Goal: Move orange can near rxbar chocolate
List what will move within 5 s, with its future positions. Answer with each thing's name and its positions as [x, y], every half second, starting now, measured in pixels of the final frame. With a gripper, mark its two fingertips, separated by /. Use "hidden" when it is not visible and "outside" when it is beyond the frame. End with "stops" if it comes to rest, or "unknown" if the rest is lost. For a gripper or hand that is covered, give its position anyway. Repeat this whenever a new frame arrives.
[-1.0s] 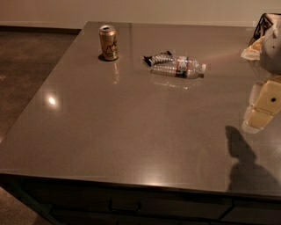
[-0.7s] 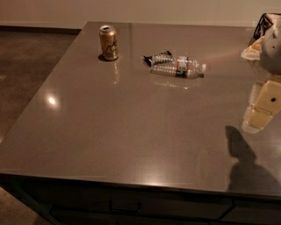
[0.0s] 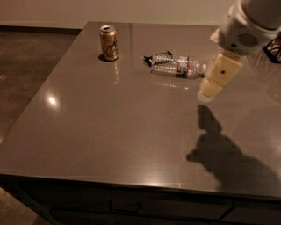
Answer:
orange can: [109, 43] [109, 43] [109, 43] [109, 43] [109, 43] [109, 43] [109, 43] [111, 42] [116, 37] [124, 38] [130, 40]
robot gripper: [203, 98]/[212, 38] [164, 74]/[185, 26] [134, 61]/[163, 21] [112, 56]/[144, 22] [97, 51]/[130, 22] [89, 49]/[122, 22] [93, 46]/[117, 28] [99, 42]/[116, 31] [105, 36]/[121, 26] [113, 37]/[129, 27] [120, 38]/[135, 28]

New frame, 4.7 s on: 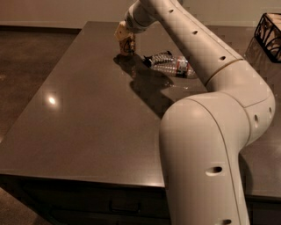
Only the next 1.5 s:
orange can: [126, 39] [132, 40] [138, 40] [138, 41]
robot gripper: [116, 37]/[131, 28] [122, 39]/[137, 29] [129, 39]/[144, 29] [124, 42]/[147, 25]

